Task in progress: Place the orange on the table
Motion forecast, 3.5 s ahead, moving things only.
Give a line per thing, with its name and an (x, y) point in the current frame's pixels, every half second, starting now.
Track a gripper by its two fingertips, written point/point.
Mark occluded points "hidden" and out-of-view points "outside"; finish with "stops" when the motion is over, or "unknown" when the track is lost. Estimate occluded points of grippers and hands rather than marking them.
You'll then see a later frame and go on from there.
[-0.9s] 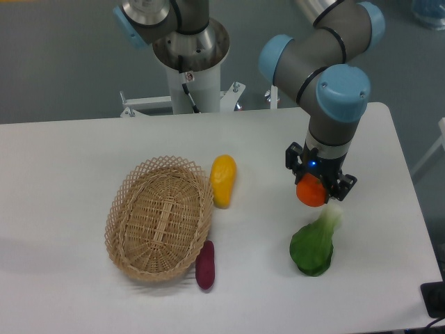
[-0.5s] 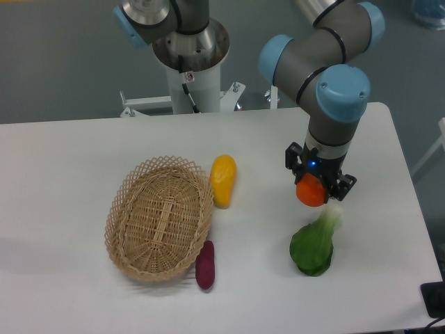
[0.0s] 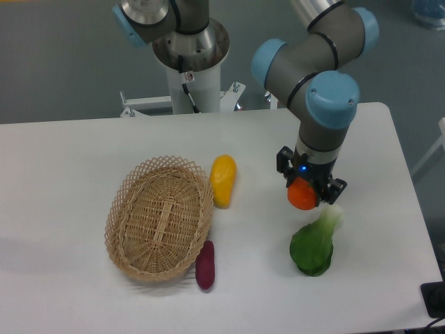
orange: (303, 194) (276, 206) (254, 219) (249, 224) (253, 226) stops
gripper: (311, 199)/(297, 190) (281, 211)/(267, 203) (261, 225)/(245, 216) (258, 231)/(240, 220) (261, 232)/(236, 216) (266, 237)/(235, 218) (300, 240)/(264, 223) (340, 220)/(301, 200)

